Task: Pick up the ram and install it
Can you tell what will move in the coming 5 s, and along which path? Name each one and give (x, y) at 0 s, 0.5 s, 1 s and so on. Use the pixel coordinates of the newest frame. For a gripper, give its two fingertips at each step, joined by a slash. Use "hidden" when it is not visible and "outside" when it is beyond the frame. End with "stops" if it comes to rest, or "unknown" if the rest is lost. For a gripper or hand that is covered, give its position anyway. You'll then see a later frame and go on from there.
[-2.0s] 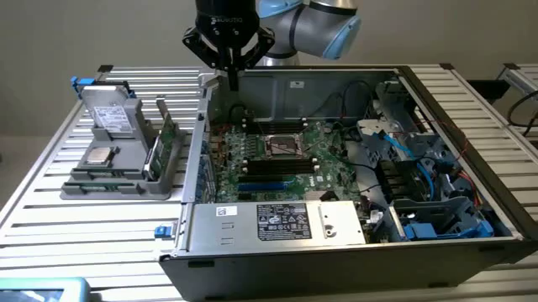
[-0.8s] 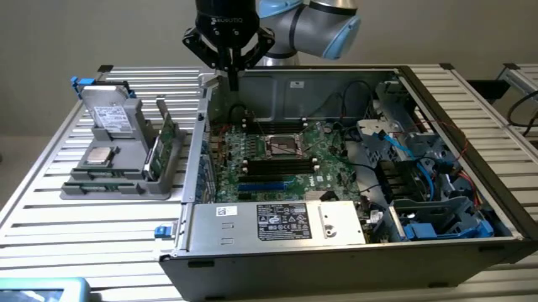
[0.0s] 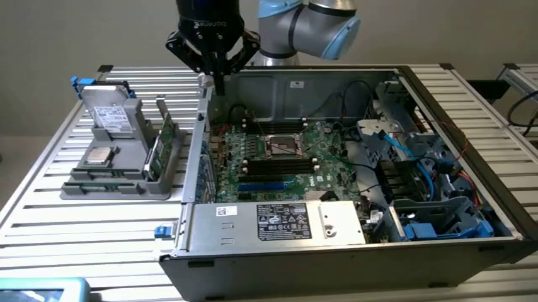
gripper: (221, 93)/(220, 93) (206, 94)/(206, 94) (192, 95)/(191, 95) (177, 97)/(177, 97) (163, 101)/(162, 101) (151, 105)/(151, 105) (145, 109)/(144, 109) (139, 115)/(138, 115) (130, 120)/(130, 120) (120, 126)/(120, 126) (110, 130)/(109, 130)

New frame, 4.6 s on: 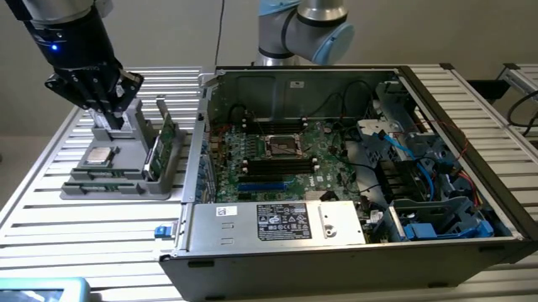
gripper: (118, 127)/(117, 127) (108, 130)/(107, 130) (99, 132)/(99, 132) (86, 134)/(86, 134) (75, 135)/(75, 135) (74, 137)/(73, 137) stops

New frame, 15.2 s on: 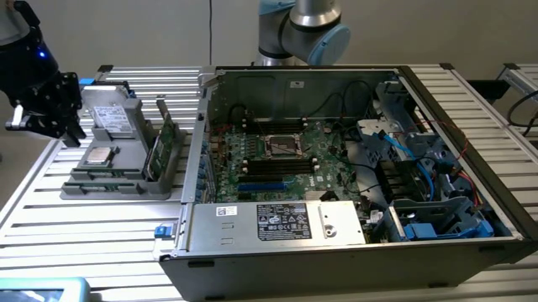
gripper: (79, 140)/(76, 144) (82, 137)/(74, 149) (83, 140)/(76, 152) (85, 144)/(78, 155) (85, 146)/(78, 158) (88, 148)/(81, 160) (91, 150)/(85, 162) (94, 153)/(87, 165) (96, 156)/(90, 167) (97, 159)/(91, 170) (100, 161)/(93, 173)

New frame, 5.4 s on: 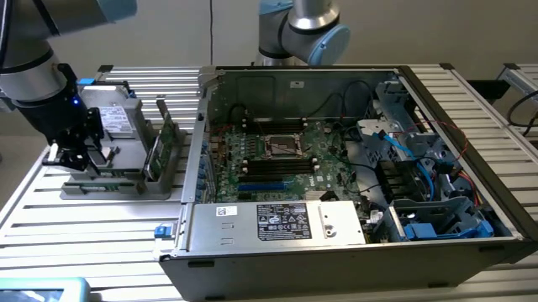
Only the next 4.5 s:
gripper: (101, 163)/(95, 175) (103, 166)/(97, 177) (105, 169)/(99, 180) (107, 171)/(101, 183) (108, 174)/(102, 186) (109, 176)/(104, 188) (110, 177)/(105, 189) stops

